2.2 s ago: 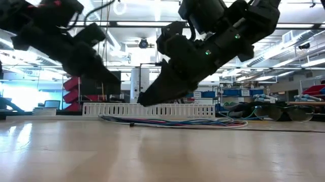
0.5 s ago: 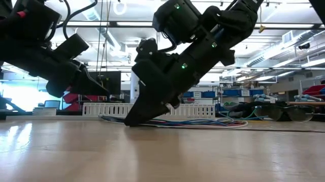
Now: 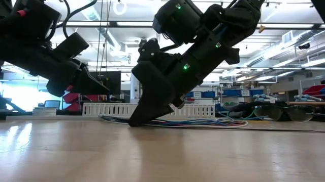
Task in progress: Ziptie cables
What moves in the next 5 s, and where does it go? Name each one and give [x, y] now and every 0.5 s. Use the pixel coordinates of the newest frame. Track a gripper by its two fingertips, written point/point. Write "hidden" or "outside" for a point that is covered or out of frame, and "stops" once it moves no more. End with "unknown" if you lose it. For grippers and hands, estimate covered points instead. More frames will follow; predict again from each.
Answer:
black zip tie: [227, 129] [226, 136] [225, 137] [225, 137] [225, 135] [225, 134] [219, 130] [202, 107] [195, 74] [188, 66] [180, 57]
multicoloured cable bundle: [174, 122] [174, 122] [174, 122] [174, 122] [174, 122] [174, 122] [174, 123] [182, 120] [185, 113] [183, 112] [181, 110]
robot's left gripper: [109, 93]/[109, 93] [109, 93]/[109, 93] [108, 94]/[108, 94] [108, 94]/[108, 94] [108, 95]/[108, 95] [108, 94]/[108, 94] [108, 95]/[108, 95] [107, 96]/[107, 96] [117, 69]/[117, 69] [122, 55]/[122, 54] [130, 39]/[130, 37]
robot's right gripper: [134, 129]/[136, 129] [128, 105]/[128, 105] [127, 98]/[128, 99] [128, 99]/[132, 102] [123, 116]/[129, 117] [124, 115]/[129, 115] [131, 143]/[132, 142] [140, 86]/[140, 86] [142, 70]/[142, 70] [128, 44]/[129, 44] [123, 18]/[123, 18]

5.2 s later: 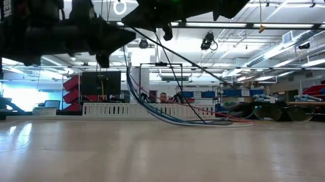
black zip tie: [177, 54] [177, 53] [176, 53] [174, 52] [172, 52] [171, 53] [170, 62] [164, 77] [153, 91] [155, 92] [156, 92]
multicoloured cable bundle: [180, 109] [179, 111] [179, 113] [178, 113] [178, 114] [178, 115] [180, 117] [181, 118] stops
robot's left gripper: [137, 37]/[137, 36] [144, 40]/[144, 39] [142, 48]/[142, 41] [148, 39]/[148, 30] [148, 37]/[148, 34] [148, 36]/[148, 36] [149, 42]/[149, 42] [146, 72]/[146, 72] [142, 78]/[142, 78] [145, 71]/[145, 71] [144, 69]/[144, 69]
robot's right gripper: [123, 19]/[123, 19] [123, 22]/[123, 22] [123, 22]/[123, 22] [122, 21]/[122, 21] [122, 20]/[122, 20] [117, 16]/[120, 20] [125, 5]/[132, 19] [139, 28]/[147, 39] [150, 31]/[153, 47] [143, 63]/[148, 71] [145, 66]/[149, 72]

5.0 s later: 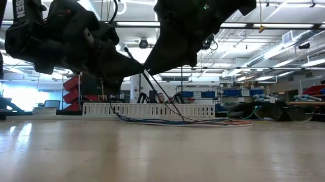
black zip tie: [156, 92] [157, 91] [155, 91] [146, 96] [139, 94] [141, 90] [162, 100] [154, 77] [141, 57] [137, 39] [137, 29]
robot's left gripper: [144, 69]/[144, 69] [144, 68]/[144, 68] [144, 67]/[144, 67] [139, 84]/[139, 84] [137, 86]/[137, 86] [127, 70]/[127, 70] [125, 53]/[125, 53] [122, 37]/[122, 37] [111, 13]/[111, 13] [115, 9]/[115, 9] [119, 13]/[119, 13]
robot's right gripper: [145, 66]/[149, 72] [145, 67]/[149, 71] [147, 69]/[147, 69] [136, 55]/[136, 55] [143, 66]/[143, 66] [168, 92]/[168, 92] [160, 77]/[163, 80] [154, 40]/[161, 51] outside/[138, 13] outside/[136, 7] outside/[137, 15]

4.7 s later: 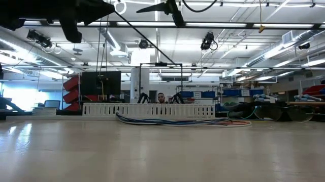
black zip tie: [140, 33] [135, 27] [139, 21] [141, 23] [137, 19] [133, 15] [134, 15] [135, 16] [135, 19] [135, 25] [137, 42]
robot's left gripper: [116, 9]/[116, 9] [123, 15]/[123, 15] [137, 14]/[137, 14] [138, 15]/[138, 15] [139, 19]/[139, 19] [139, 20]/[139, 20] [139, 20]/[139, 20] [139, 20]/[139, 22] [140, 23]/[140, 24] [139, 30]/[139, 30] [135, 32]/[135, 32]
robot's right gripper: outside/[136, 9] [132, 2]/[138, 17] [132, 5]/[138, 18] [135, 12]/[139, 20] [136, 14]/[139, 21] [136, 13]/[139, 20] [137, 17]/[137, 17] [138, 17]/[138, 17] [136, 14]/[136, 14] [129, 20]/[129, 20] [141, 26]/[142, 28]

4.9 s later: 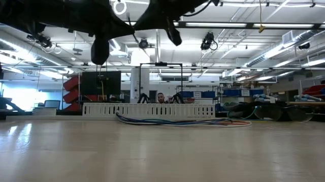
black zip tie: [137, 40] [137, 51] [133, 24] [108, 15] [78, 36] [75, 64] [50, 101] [50, 113] [56, 119] [61, 117] [63, 116]
robot's left gripper: [135, 32]/[135, 32] [133, 32]/[133, 32] outside outside outside outside [21, 57]/[21, 57] [21, 93]/[21, 93] [26, 86]/[26, 86] [38, 87]/[38, 87] [41, 90]/[41, 90]
robot's right gripper: [134, 25]/[135, 26] [179, 34]/[181, 36] [193, 39]/[194, 40] [192, 26]/[193, 28] outside/[190, 0] [188, 7]/[189, 10] [184, 15]/[185, 17] [176, 22]/[178, 24] [127, 76]/[128, 77] [116, 104]/[124, 110] [115, 123]/[124, 124]

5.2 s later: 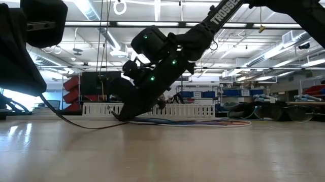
black zip tie: [61, 116] [92, 108] [124, 101] [134, 103] [140, 108] [144, 113] [141, 119] [139, 124] [139, 127] stops
multicoloured cable bundle: [182, 122] [231, 99] [281, 75] [268, 86] [239, 104] [213, 120] [199, 121] [185, 123] [182, 123] stops
robot's left gripper: [40, 89]/[40, 89] [58, 86]/[58, 86] [122, 86]/[122, 86] [144, 101]/[144, 101] [145, 103]/[145, 103] [146, 103]/[146, 103] [147, 101]/[147, 101] [135, 116]/[135, 116] [129, 141]/[129, 141] stops
robot's right gripper: [121, 122]/[122, 122] [180, 61]/[180, 61] [247, 12]/[247, 12] [169, 66]/[169, 66] [123, 88]/[123, 88] [125, 84]/[127, 90] [145, 76]/[150, 84] [158, 103]/[161, 108] [167, 114]/[170, 119] [172, 119]/[175, 124] [172, 119]/[175, 124]

